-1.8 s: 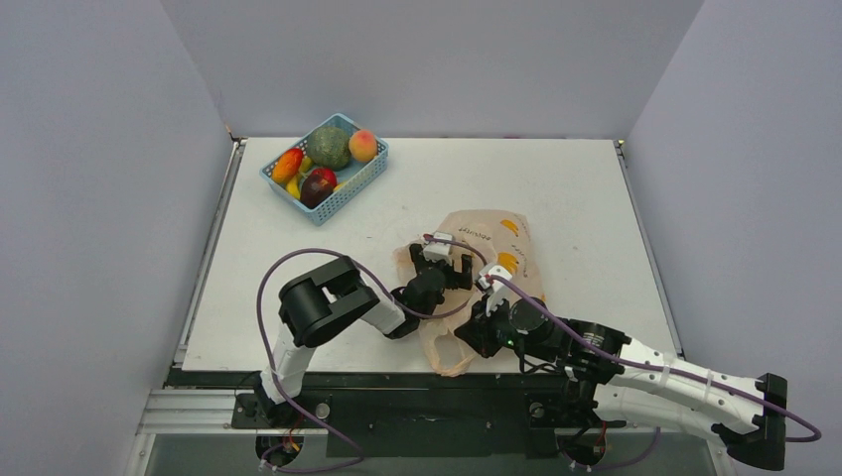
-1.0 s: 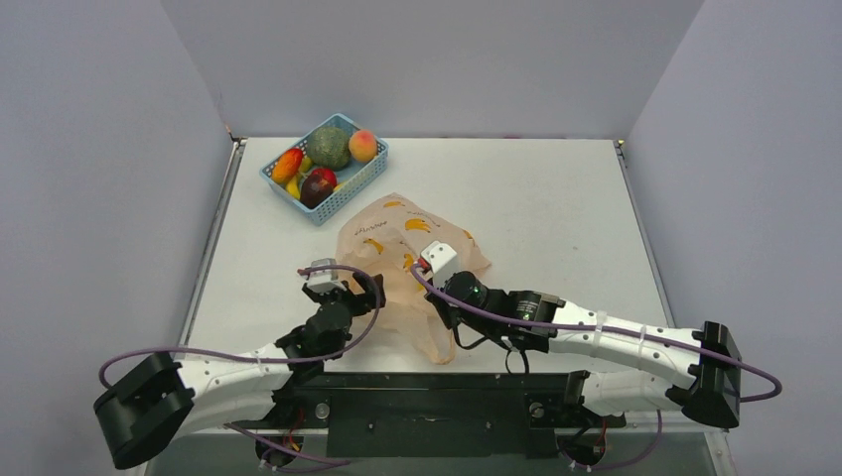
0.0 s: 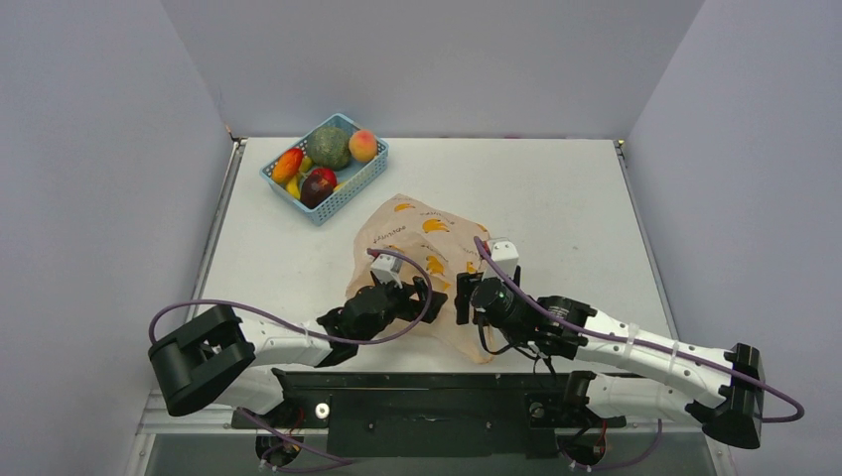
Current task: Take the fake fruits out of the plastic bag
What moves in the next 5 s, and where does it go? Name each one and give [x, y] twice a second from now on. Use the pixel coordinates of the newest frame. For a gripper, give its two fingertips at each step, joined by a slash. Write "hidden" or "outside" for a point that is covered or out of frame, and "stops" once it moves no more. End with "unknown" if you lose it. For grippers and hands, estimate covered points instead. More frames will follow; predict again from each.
banana-print plastic bag: [421, 272] [423, 274] [429, 272] [422, 272] [426, 276] [428, 277] [438, 276] [448, 276] [468, 274] stops
yellow-orange mango: hidden hidden hidden hidden hidden hidden [464, 280] [468, 270] [487, 268] [486, 267] [470, 268]
robot's left gripper: [417, 287]/[446, 294] [427, 292]/[453, 299] [423, 294]/[447, 300] [427, 292]/[451, 300] [462, 305]/[481, 312] [441, 302]/[463, 310] [437, 287]/[464, 299] [459, 265]/[488, 276] [477, 269]/[504, 280] [480, 269]/[496, 276] [453, 273]/[470, 280]
robot's right gripper: [457, 301]/[488, 296] [459, 290]/[490, 292] [476, 295]/[479, 294] [458, 280]/[462, 279] [472, 310]/[508, 308] [480, 303]/[511, 303] [488, 296]/[490, 296] [488, 299]/[491, 298] [498, 298]/[501, 298] stops

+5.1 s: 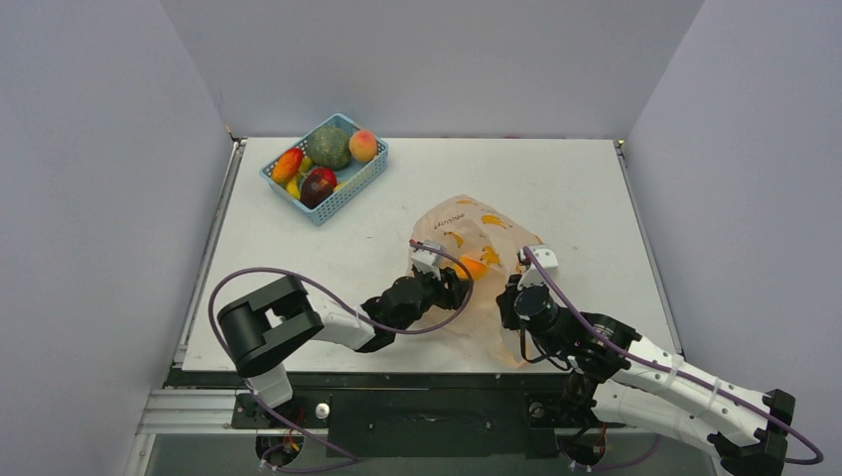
banana-print plastic bag: [475, 275] [474, 272] [473, 269] [472, 269] [470, 272] [468, 271] [463, 269] [456, 270] [435, 284] [422, 292] [420, 291]
yellow-orange mango: [468, 268] [414, 264] [369, 248] [330, 188] [308, 155] [300, 168] [297, 172] stops
small dark red fruit: hidden hidden hidden hidden hidden hidden hidden [446, 251] [422, 268] [408, 277] [408, 277]
robot's left gripper: [455, 273]/[471, 279] [433, 298]/[447, 306] [345, 260]/[363, 265] [307, 201]/[326, 196] [291, 168]/[307, 162] [281, 182]/[305, 173] [286, 192]/[316, 182] [345, 267]/[371, 269] [396, 298]/[418, 303] [406, 295]/[432, 299] [392, 282]/[426, 282]
robot's right gripper: [498, 298]/[501, 298] [496, 298]/[499, 297] [493, 293]/[496, 293] [493, 291]/[496, 290] [487, 297]/[489, 297] [486, 298]/[488, 297] [482, 291]/[484, 291] [457, 290]/[460, 290] [423, 316]/[426, 314] [437, 320]/[439, 319] [434, 319]/[436, 318]

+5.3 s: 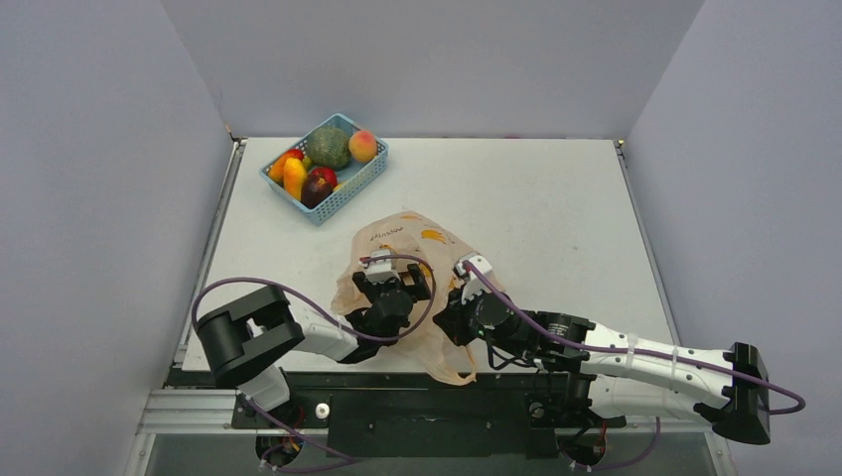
banana-print plastic bag: [418, 291] [429, 289] [443, 288] [447, 282] [451, 276] stops
small dark red fruit: [408, 277] hidden hidden hidden [433, 264] hidden hidden hidden hidden hidden hidden
robot's left gripper: [385, 273]/[422, 268] [399, 263]/[418, 259] [406, 268]/[414, 268] [408, 275]/[419, 276] [414, 275]/[437, 277] [417, 270]/[444, 273] [424, 255]/[453, 262] [411, 262]/[440, 269] [379, 266]/[411, 271] [411, 290]/[438, 297] [425, 287]/[452, 294]
robot's right gripper: [434, 318]/[436, 317] [438, 320]/[440, 318] [460, 335]/[463, 334] [464, 307]/[468, 306] [469, 308]/[475, 306] [461, 302]/[464, 301] [456, 302]/[459, 301] [462, 300]/[464, 299] [470, 304]/[483, 300] [468, 309]/[490, 308] [460, 304]/[462, 303]

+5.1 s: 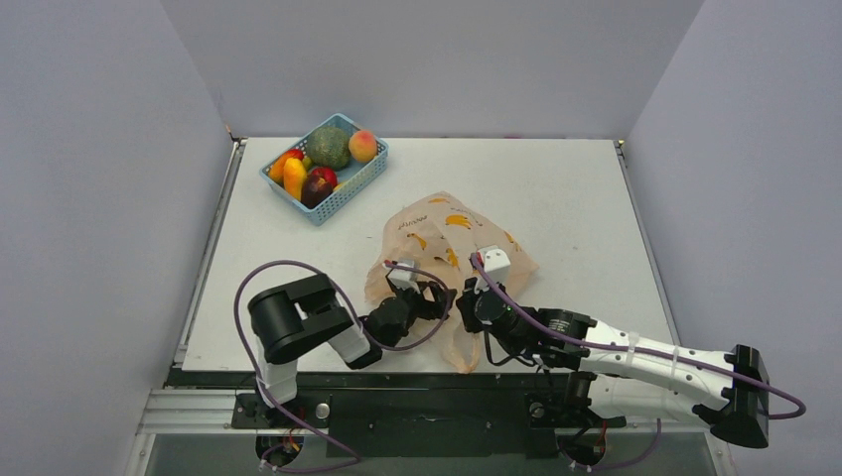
banana-print plastic bag: [449, 271] [459, 278] [481, 279] [484, 281] [483, 280] [474, 269] [437, 289] [435, 290] [439, 287] [446, 278] [454, 269]
robot's left gripper: [428, 282]/[456, 288] [432, 252]/[468, 255] [445, 256]/[476, 259] [439, 268]/[454, 271] [438, 272]/[446, 274] [428, 283]/[438, 287] [396, 296]/[413, 299] [392, 294]/[416, 298] [396, 279]/[423, 281] [404, 267]/[435, 268] [401, 258]/[432, 259]
robot's right gripper: [457, 302]/[460, 301] [454, 309]/[456, 307] [462, 309]/[464, 307] [469, 314]/[471, 313] [476, 310]/[479, 309] [473, 295]/[475, 294] [428, 319]/[430, 317] [441, 327]/[444, 325] [439, 324]/[441, 322] [446, 321]/[452, 317] [481, 305]/[502, 301]

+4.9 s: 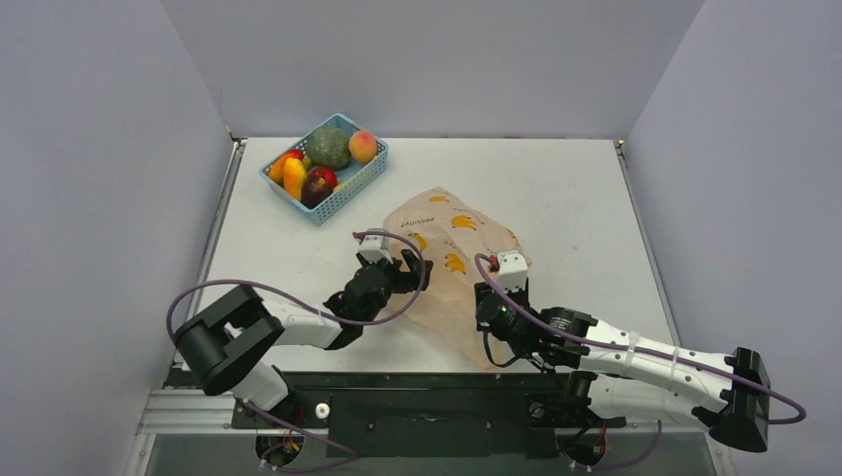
banana-print plastic bag: [454, 270] [451, 267] [450, 267] [450, 266] [455, 265] [454, 261] [449, 259] [440, 252] [435, 258] [434, 260] [435, 266]
robot's left gripper: [401, 260]/[431, 261] [398, 245]/[427, 250] [364, 253]/[398, 258] [381, 260]/[398, 263] [388, 251]/[389, 251] [386, 241]/[387, 242] [380, 247]/[381, 247] [364, 267]/[375, 271] [411, 282]/[424, 286] [425, 272]/[437, 273] [431, 270]/[444, 276]
robot's right gripper: [480, 306]/[501, 302] [463, 281]/[492, 273] [452, 255]/[480, 243] [439, 258]/[466, 247] [448, 264]/[469, 246] [452, 259]/[464, 240] [468, 231]/[470, 227] [446, 211]/[448, 209] [419, 224]/[421, 222] stops

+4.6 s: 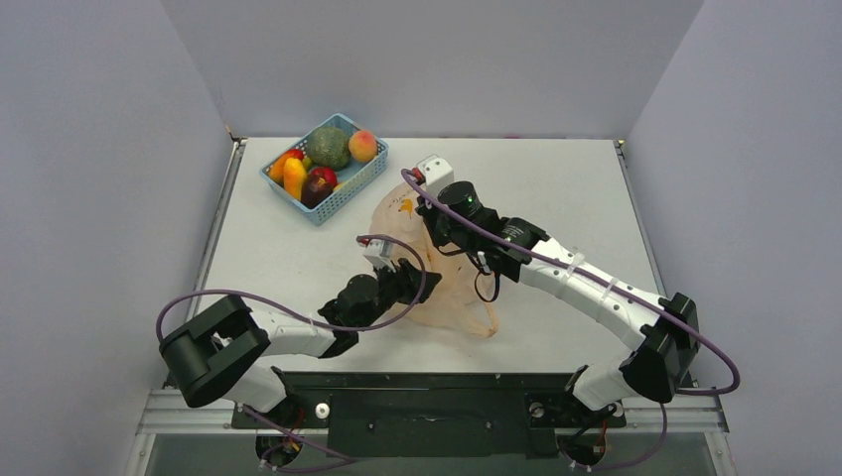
banana-print plastic bag: [434, 260] [435, 268] [435, 268] [435, 265] [438, 260] [446, 264] [450, 262] [425, 270] [430, 283] [438, 284] [441, 284]
robot's left gripper: [428, 272]/[440, 274] [435, 271]/[448, 280] [457, 275]/[465, 278] [449, 269]/[457, 271] [454, 268]/[462, 271] [466, 265]/[478, 268] [435, 271]/[447, 274] [420, 281]/[433, 284] [443, 286]/[460, 290] [458, 291]/[474, 296] [443, 277]/[458, 282]
robot's right gripper: [424, 221]/[427, 219] [422, 225]/[424, 223] [421, 229]/[423, 228] [454, 252]/[485, 241] [477, 283]/[505, 281] [510, 297]/[512, 297] [454, 286]/[456, 285] [432, 306]/[434, 304] [462, 318]/[464, 317] [464, 319]/[466, 318] [475, 314]/[477, 313]

